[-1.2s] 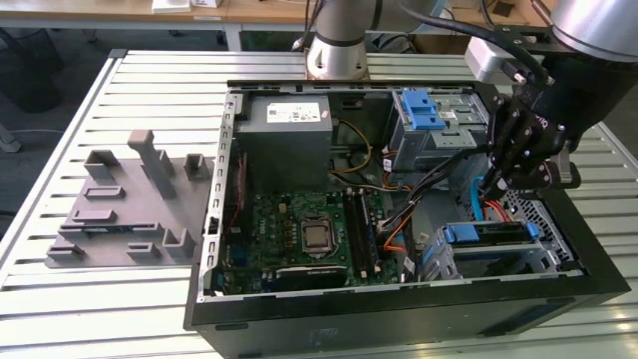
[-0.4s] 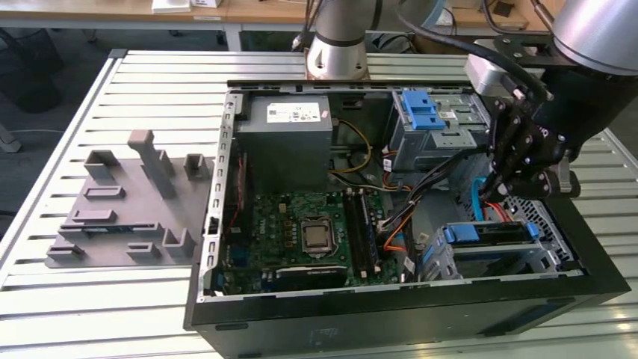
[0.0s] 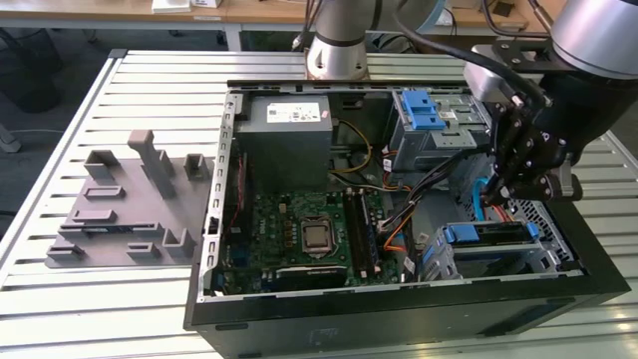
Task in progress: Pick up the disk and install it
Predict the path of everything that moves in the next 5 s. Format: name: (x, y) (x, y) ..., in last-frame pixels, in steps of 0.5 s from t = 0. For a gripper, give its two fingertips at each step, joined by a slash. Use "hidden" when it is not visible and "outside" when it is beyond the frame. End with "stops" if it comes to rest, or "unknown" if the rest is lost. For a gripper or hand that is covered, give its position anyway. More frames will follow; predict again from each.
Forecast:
black robot gripper: (482, 198)/(487, 203) (483, 203)/(488, 208) (483, 208)/(488, 213) (483, 213)/(488, 218) (483, 217)/(488, 222) (483, 221)/(488, 226) (484, 222)/(489, 227) stops

